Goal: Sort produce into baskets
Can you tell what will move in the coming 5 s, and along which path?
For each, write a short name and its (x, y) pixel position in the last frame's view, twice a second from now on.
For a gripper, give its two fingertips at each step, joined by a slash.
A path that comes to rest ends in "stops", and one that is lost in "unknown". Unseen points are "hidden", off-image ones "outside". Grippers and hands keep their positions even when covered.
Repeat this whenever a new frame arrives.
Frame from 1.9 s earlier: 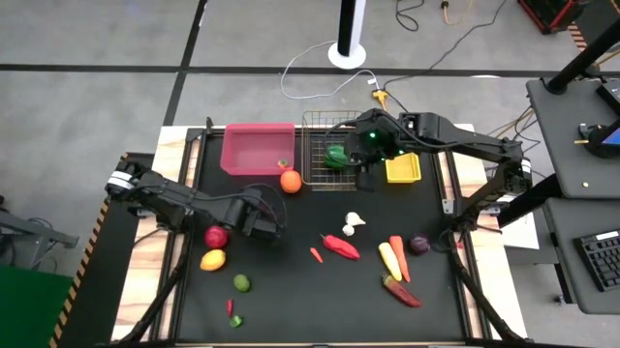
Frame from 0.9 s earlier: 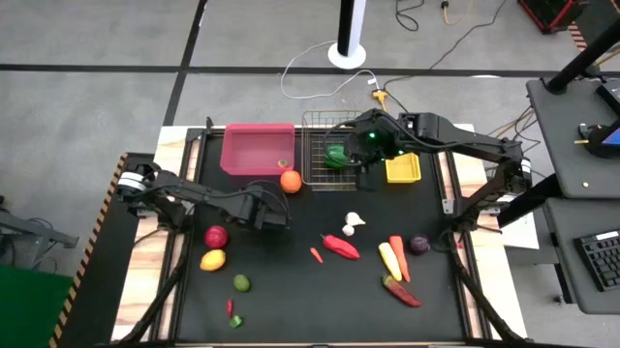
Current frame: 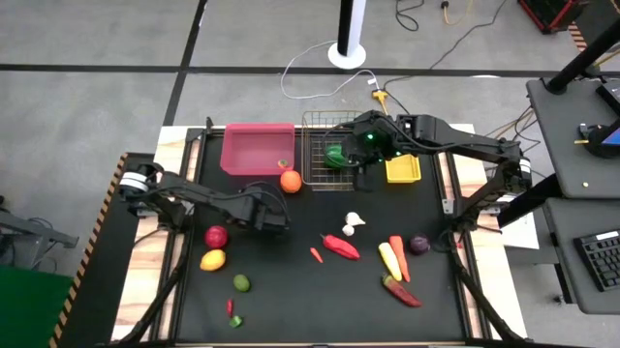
dark red apple: hidden hidden hidden hidden hidden hidden hidden (281, 141) (294, 170) (295, 177) (294, 178)
left gripper: (256, 202)/(250, 229) (255, 204)/(249, 229) (253, 202)/(248, 224) (246, 181)/(244, 202) (240, 159)/(239, 181) (238, 137)/(242, 158) (243, 117)/(251, 138) (281, 128)/(287, 151) (296, 158)/(294, 182) (296, 165)/(294, 191) (295, 167)/(294, 193)
right gripper: (339, 146)/(340, 172) (339, 146)/(340, 172) (339, 146)/(340, 172) (339, 146)/(340, 172) (339, 146)/(340, 172) (339, 146)/(340, 172) (337, 145)/(338, 172) (324, 147)/(325, 174) (325, 160)/(326, 181) (317, 163)/(319, 185) (306, 165)/(309, 188)

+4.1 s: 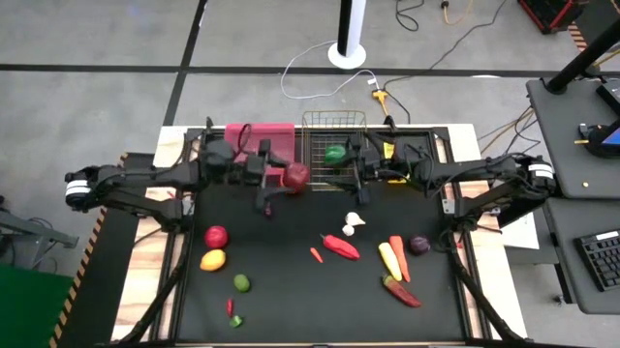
dark red apple: (295, 176) (295, 177) (294, 179) (293, 180) (287, 172) (280, 166) (276, 167) (275, 167) (275, 169) (274, 176) (276, 197)
left gripper: (297, 164)/(294, 189) (296, 166)/(294, 191) (295, 167)/(294, 193) (294, 168)/(294, 195) (287, 160)/(290, 187) (279, 154)/(286, 180) (274, 155)/(280, 181) (273, 155)/(278, 182) (274, 158)/(277, 184) (274, 165)/(275, 191) (277, 186)/(273, 212)
right gripper: (326, 162)/(326, 183) (315, 164)/(317, 186) (304, 165)/(307, 189) (293, 166)/(297, 191) (288, 158)/(291, 182) (282, 152)/(285, 176) (278, 153)/(282, 177) (279, 153)/(282, 178) (280, 156)/(284, 182) (284, 162)/(291, 190) (299, 182)/(308, 209)

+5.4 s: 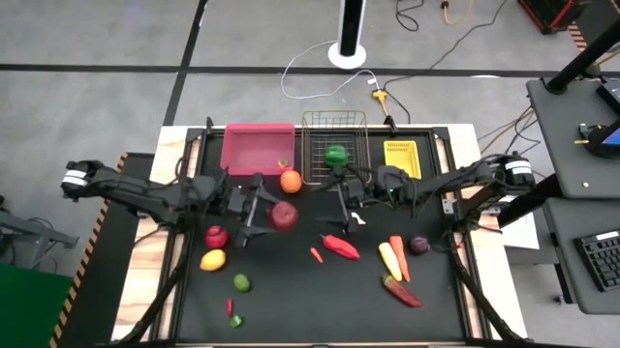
dark red apple: (283, 217) (294, 209) (296, 207) (298, 204) (297, 198) (293, 186) (285, 174) (278, 162) (275, 155) (275, 155) (269, 154)
left gripper: (287, 205)/(278, 231) (295, 197)/(290, 225) (297, 195)/(293, 223) (298, 193)/(296, 220) (295, 189)/(296, 219) (285, 185)/(290, 222) (268, 173)/(276, 205) (249, 160)/(260, 184) (238, 153)/(250, 171) stops
right gripper: (311, 189)/(314, 219) (310, 188)/(313, 217) (304, 188)/(309, 217) (299, 188)/(305, 217) (295, 184)/(300, 211) (294, 173)/(294, 199) (287, 162)/(286, 186) (278, 151)/(278, 174) (275, 144)/(275, 166) (275, 145)/(275, 167) (269, 144)/(269, 165)

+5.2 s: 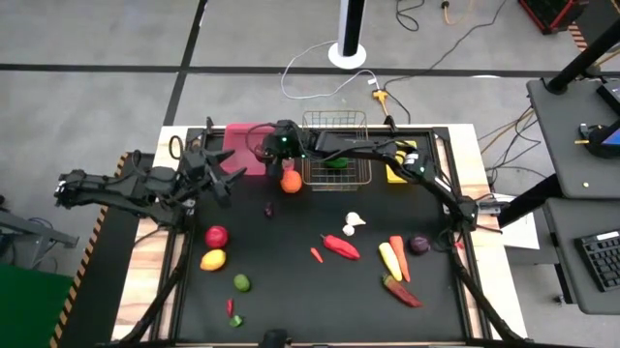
left gripper: (235, 150)/(247, 168) (235, 150)/(247, 168) (235, 150)/(248, 168) (236, 150)/(248, 169) (240, 154)/(251, 173) (260, 173)/(268, 190) (268, 189)/(275, 208) (270, 197)/(269, 219) (270, 202)/(267, 221) (269, 203)/(267, 218) (269, 206)/(267, 215)
right gripper: (266, 143)/(266, 164) (267, 146)/(267, 167) (267, 144)/(268, 171) (269, 142)/(270, 169) (275, 139)/(276, 167) (299, 134)/(299, 163) (338, 161)/(339, 189) (367, 182)/(371, 210) (364, 189)/(369, 217) stops

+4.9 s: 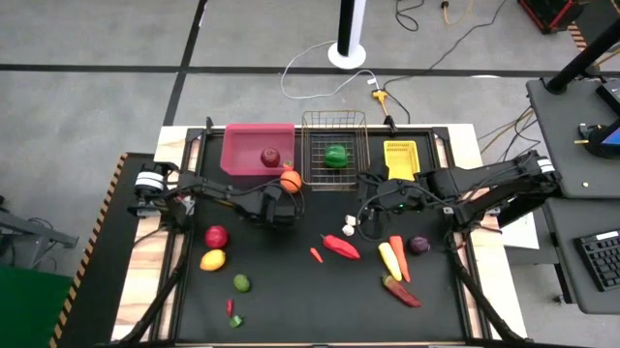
small purple eggplant: hidden hidden hidden (307, 226) (329, 243) (330, 242) (329, 240) (335, 218) (349, 184) hidden hidden
left gripper: (269, 206)/(267, 215) (269, 206)/(267, 215) (270, 205)/(268, 214) (306, 223)/(306, 230) (330, 240)/(329, 246) (331, 240)/(330, 246) (328, 237)/(327, 245) (311, 230)/(314, 245) (294, 227)/(295, 248) stops
right gripper: (362, 190)/(367, 218) (362, 190)/(367, 218) (360, 191)/(366, 219) (330, 204)/(338, 236) (323, 219)/(333, 247) (323, 228)/(331, 247) (323, 234)/(327, 243) (329, 216)/(332, 221) (355, 176)/(356, 182) (390, 159)/(393, 165) (394, 166)/(397, 171)

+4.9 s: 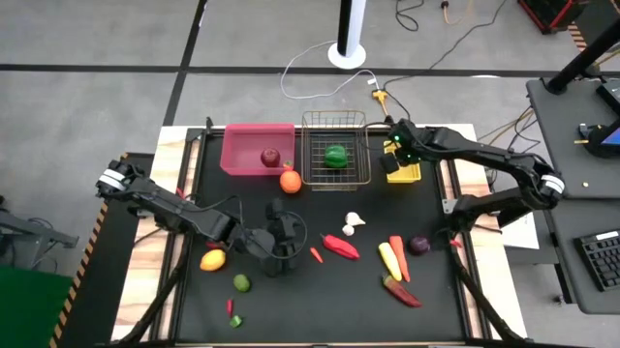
left gripper: (294, 225)/(294, 246) (294, 223)/(294, 245) (294, 223)/(295, 245) (294, 225)/(295, 246) (292, 231)/(291, 252) (291, 238)/(290, 259) (300, 247)/(298, 268) stops
right gripper: (394, 165)/(397, 171) (394, 166)/(398, 173) (393, 161)/(400, 174) (391, 158)/(398, 172) (390, 172)/(395, 188) (385, 189)/(390, 207) (367, 215)/(373, 235) (353, 228)/(359, 249) (341, 238)/(345, 259) stops

